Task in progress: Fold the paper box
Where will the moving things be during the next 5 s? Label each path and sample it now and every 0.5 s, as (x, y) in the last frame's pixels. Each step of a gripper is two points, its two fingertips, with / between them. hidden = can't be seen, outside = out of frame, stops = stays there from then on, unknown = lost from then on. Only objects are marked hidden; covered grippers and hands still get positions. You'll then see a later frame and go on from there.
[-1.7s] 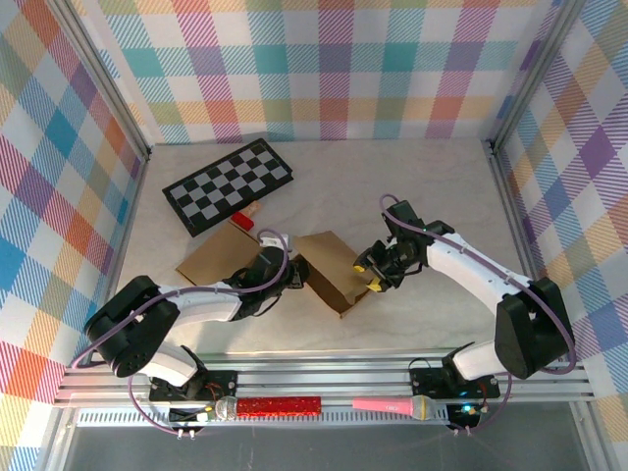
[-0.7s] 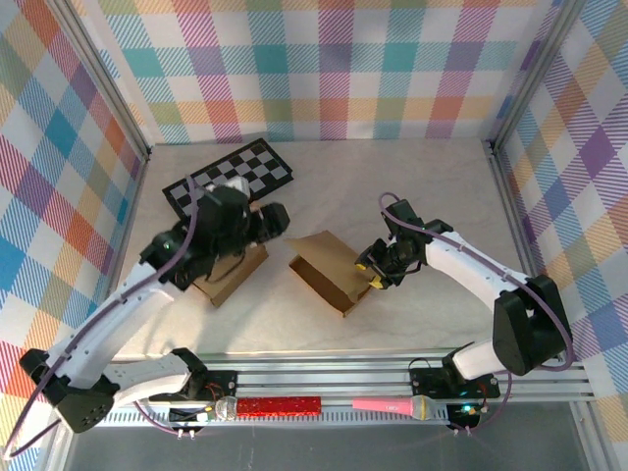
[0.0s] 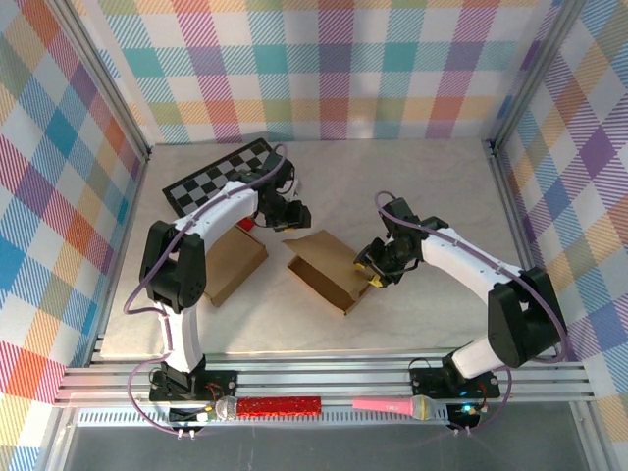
brown cardboard box: (330, 271) (340, 270) (349, 269) (355, 269) (354, 270) stops
robot's left gripper: (296, 228)/(307, 227) (292, 243)/(303, 241) (298, 261)/(311, 260) (299, 255)/(313, 253) (299, 255)/(314, 253) (303, 268)/(317, 265) (304, 273)/(318, 270) (306, 272)/(320, 270) (310, 270)/(322, 268) (314, 271)/(322, 269) (315, 271)/(319, 270)
robot's right gripper: (358, 269)/(369, 279) (360, 262)/(371, 271) (369, 247)/(385, 255) (375, 252)/(392, 258) (379, 257)/(389, 260) (379, 258)/(390, 262) (381, 265)/(403, 272) (380, 276)/(397, 280) (381, 277)/(391, 280) stops

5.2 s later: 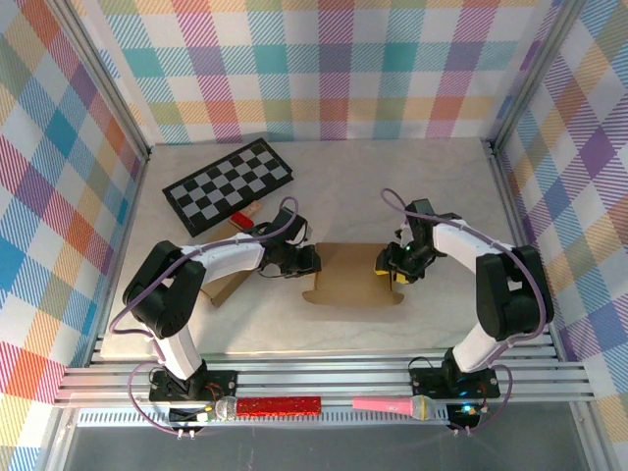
brown cardboard box: (353, 273) (354, 273) (349, 271) (349, 268) (347, 264) (345, 260) (345, 261) (346, 263) (349, 264) (353, 265) (355, 262)
robot's left gripper: (316, 271)/(319, 270) (317, 271)/(319, 271) (311, 269)/(313, 269) (310, 268)/(311, 268) (307, 269)/(308, 268) (294, 260)/(303, 257) (328, 257)/(335, 270) (331, 263)/(336, 283) (332, 266)/(334, 288) (334, 263)/(336, 282) (337, 257)/(340, 272)
robot's right gripper: (378, 272)/(393, 279) (377, 259)/(395, 272) (370, 251)/(384, 266) (373, 255)/(391, 269) (362, 253)/(375, 267) (358, 249)/(363, 259) (363, 251)/(367, 264) (364, 256)/(369, 270) (366, 260)/(369, 274) (370, 262)/(374, 283) (404, 233)/(410, 263)

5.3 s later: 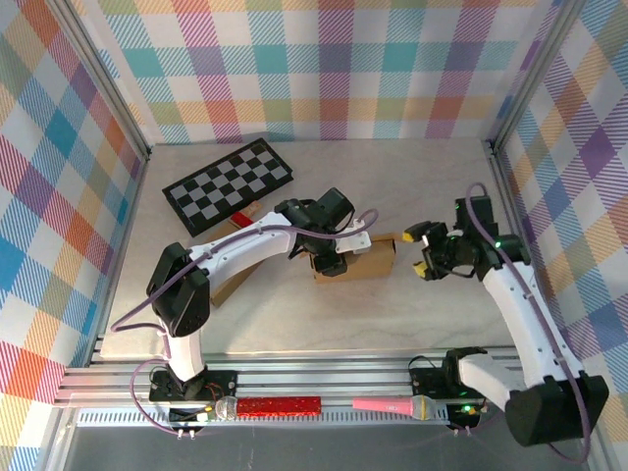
brown cardboard box: (354, 259) (353, 260) (353, 260) (349, 262) (344, 265) stops
robot's right gripper: (406, 239)/(414, 263) (381, 249)/(391, 268) (384, 249)/(392, 262) (400, 209)/(414, 219) (387, 224)/(400, 228) (380, 234)/(394, 235) (382, 235)/(390, 235) (383, 243)/(393, 242) (385, 242)/(391, 242) (384, 241)/(386, 240) (385, 240)/(385, 240)

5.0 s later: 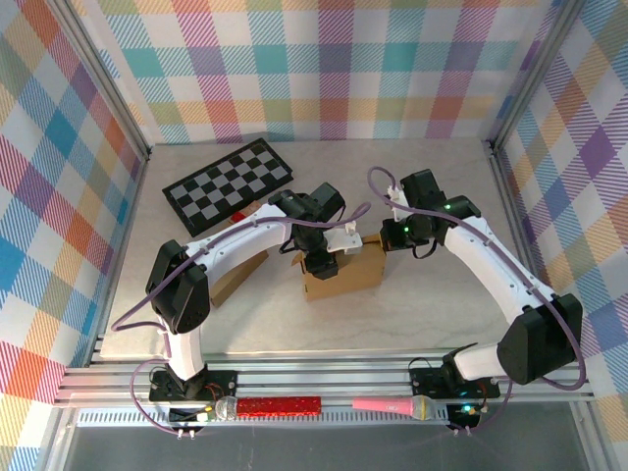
robot's left gripper: (327, 260)/(330, 273) (327, 260)/(330, 273) (327, 260)/(331, 273) (324, 250)/(332, 266) (323, 249)/(333, 268) (320, 241)/(334, 264) (290, 239)/(304, 246) (282, 252)/(296, 258) (306, 272)/(316, 287) (325, 291)/(335, 304) (337, 272)/(350, 283)
robot's right gripper: (385, 240)/(385, 240) (385, 241)/(385, 241) (385, 245)/(385, 245) (385, 246)/(385, 246) (382, 248)/(382, 248) stops

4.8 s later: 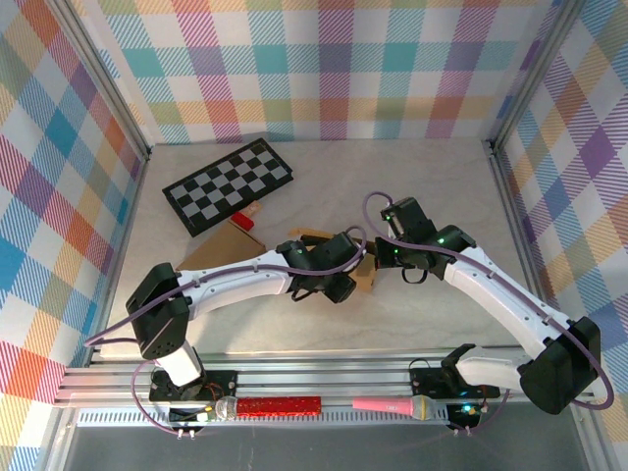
brown cardboard box: (336, 261) (335, 260) (335, 265) (335, 265) (335, 265) (335, 265) (333, 266) (333, 267) (331, 268) stops
robot's left gripper: (333, 276)/(345, 287) (334, 262)/(356, 278) (286, 242)/(304, 226) (297, 224)/(319, 249) (312, 238)/(312, 274) (311, 242)/(311, 277) (315, 247)/(316, 266) (315, 251)/(316, 266) (315, 250)/(318, 268) (311, 238)/(321, 262) (284, 231)/(300, 245)

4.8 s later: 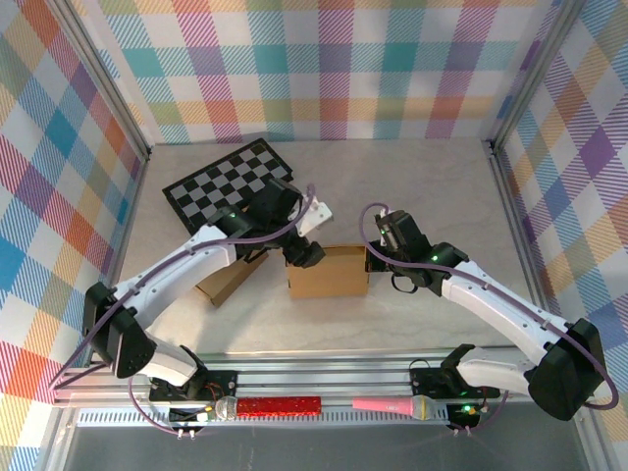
robot's left gripper: (305, 230)/(319, 251) (264, 247)/(281, 260) (271, 250)/(280, 258) (279, 253)/(282, 255) (283, 257)/(283, 257) (285, 258)/(285, 258) (288, 253)/(288, 253) (290, 253)/(290, 253) stops

